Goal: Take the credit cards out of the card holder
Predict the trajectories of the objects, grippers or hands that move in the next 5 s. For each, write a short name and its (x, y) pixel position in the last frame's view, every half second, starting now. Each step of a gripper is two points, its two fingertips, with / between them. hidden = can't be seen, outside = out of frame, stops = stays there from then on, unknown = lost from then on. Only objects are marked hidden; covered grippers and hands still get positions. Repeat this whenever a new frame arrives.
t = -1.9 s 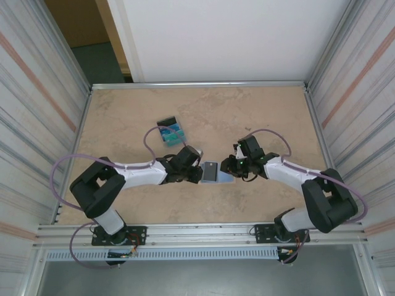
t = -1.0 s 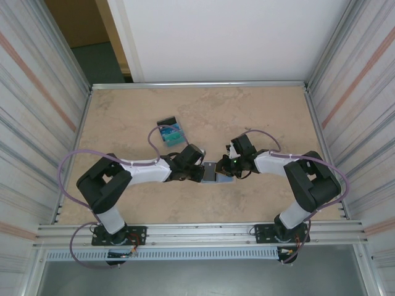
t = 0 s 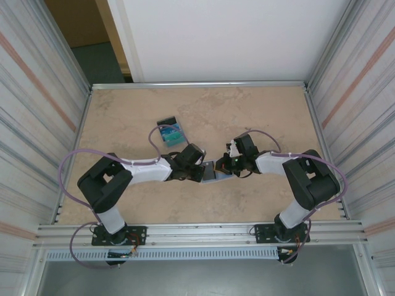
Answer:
black credit card: (209, 171) (211, 171) (213, 170) (215, 170) (217, 169) (218, 169) (218, 170) (218, 170) (217, 170) (217, 170) (222, 167)
robot's left gripper: (201, 174)/(202, 174) (201, 173)/(201, 173) (199, 171)/(199, 171) (199, 172)/(199, 172) (203, 171)/(203, 171) (214, 165)/(215, 166) (213, 168)/(213, 168) stops
robot's right gripper: (215, 168)/(215, 168) (218, 167)/(218, 168) (219, 167)/(219, 167) (222, 168)/(222, 168) (224, 166)/(224, 166) (224, 166)/(224, 166) (226, 168)/(226, 168) (224, 168)/(225, 169) (221, 166)/(222, 167) (220, 166)/(220, 166) (227, 165)/(227, 165)

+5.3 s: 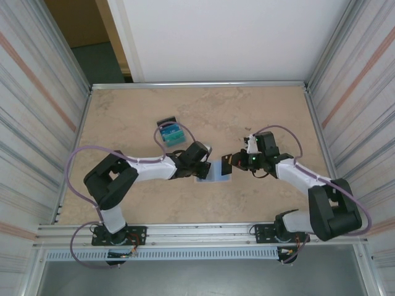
black credit card: (226, 165) (221, 160) (215, 155) (212, 159) (207, 159) (195, 146) (183, 133) (186, 132) (189, 130) (193, 139) (199, 150)
robot's left gripper: (207, 169)/(207, 169) (199, 155)/(209, 158) (196, 142)/(204, 153) (204, 151)/(207, 161) (206, 159)/(206, 159) (188, 145)/(188, 145) (179, 136)/(179, 136) (185, 134)/(185, 134) (185, 132)/(185, 133) (180, 128)/(188, 139) (194, 144)/(196, 151)
robot's right gripper: (230, 161)/(230, 161) (231, 154)/(231, 154) (218, 151)/(218, 151) (210, 157)/(210, 157) (210, 157)/(214, 153) (227, 140)/(238, 137) (216, 133)/(224, 133) (197, 130)/(200, 128) (195, 131)/(195, 131) (201, 141)/(201, 141) (203, 150)/(204, 150)

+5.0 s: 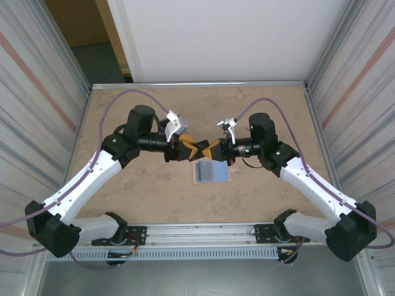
black credit card: (199, 150) (190, 141) (181, 132) (176, 127) (171, 121) (169, 119) (169, 120) (171, 121) (175, 124) stops
robot's left gripper: (194, 144)/(196, 151) (196, 148)/(196, 149) (178, 133)/(178, 133) (171, 129)/(171, 129) (165, 119)/(165, 119) (167, 119)/(167, 119) (168, 121)/(168, 121) (170, 123)/(170, 123) (175, 125)/(175, 125) (173, 123)/(174, 125) (171, 118)/(173, 122)
robot's right gripper: (203, 150)/(204, 150) (204, 153)/(208, 145) (219, 143)/(235, 130) (226, 135)/(246, 130) (229, 133)/(251, 129) (231, 131)/(253, 128) (232, 131)/(254, 128) (232, 130)/(255, 128) (239, 129)/(261, 127) (243, 129)/(265, 129) (240, 132)/(263, 132)

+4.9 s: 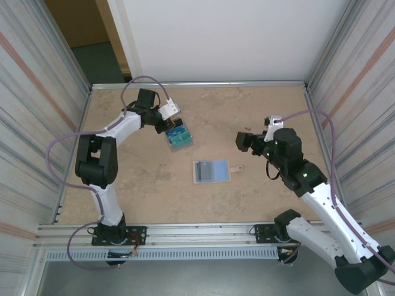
robot's left gripper: (171, 120)/(174, 124) (158, 107)/(173, 122) (136, 128)/(157, 132) (131, 140)/(151, 138) (134, 144)/(153, 141) (136, 145)/(155, 143) (138, 143)/(158, 142) (142, 140)/(162, 141) (153, 141)/(174, 147) (175, 152)/(193, 164) (180, 157)/(198, 168)
robot's right gripper: (241, 131)/(263, 131) (229, 142)/(248, 142) (208, 165)/(220, 163) (201, 172)/(211, 169) (200, 175)/(211, 172) (200, 174)/(208, 172) (205, 171)/(210, 170) (211, 169)/(216, 168) (224, 168)/(229, 167) (226, 163)/(230, 164) (214, 163)/(216, 163)

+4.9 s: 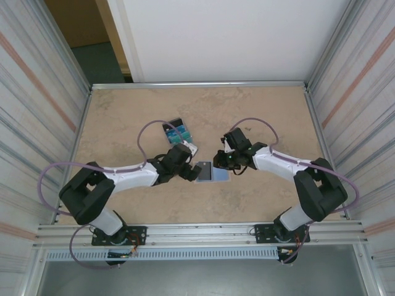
black credit card: (204, 171) (205, 171) (206, 171) (207, 171) (207, 170) (210, 170) stops
robot's left gripper: (180, 157)/(197, 168) (183, 157)/(200, 169) (184, 157)/(201, 169) (184, 157)/(201, 169) (184, 157)/(201, 169) (184, 157)/(201, 169) (184, 157)/(201, 169) (183, 157)/(200, 169) (189, 154)/(205, 167) stops
robot's right gripper: (215, 163)/(217, 163) (212, 165)/(214, 165) (212, 166)/(214, 167) (212, 168)/(214, 169) (212, 167)/(213, 168) (213, 166)/(213, 166) (218, 166)/(218, 166) (221, 167)/(221, 167) (221, 168)/(221, 168) (220, 168)/(220, 168) (217, 164)/(218, 165)

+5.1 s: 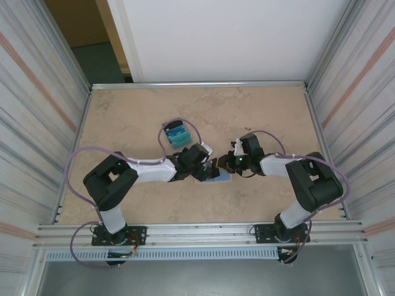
black credit card: (212, 168) (214, 169) (220, 166) (227, 160) (220, 156) (211, 166) (210, 169) (208, 172) (207, 174) (207, 173) (201, 164)
robot's left gripper: (192, 156)/(208, 169) (193, 156)/(209, 169) (185, 155)/(202, 168) (173, 137)/(193, 149) (170, 136)/(187, 150) (197, 151)/(201, 163) (205, 168)/(205, 168) (203, 169)/(203, 169) (200, 168)/(200, 171) (200, 171)/(200, 173) (194, 163)/(194, 163)
robot's right gripper: (216, 164)/(217, 165) (216, 165)/(216, 165) (223, 164)/(224, 164) (230, 156)/(230, 156) (222, 151)/(222, 151) (209, 162)/(209, 162) (207, 166)/(207, 166) (206, 168)/(206, 168) (206, 170)/(206, 170) (206, 171)/(206, 171) (210, 161)/(215, 154)

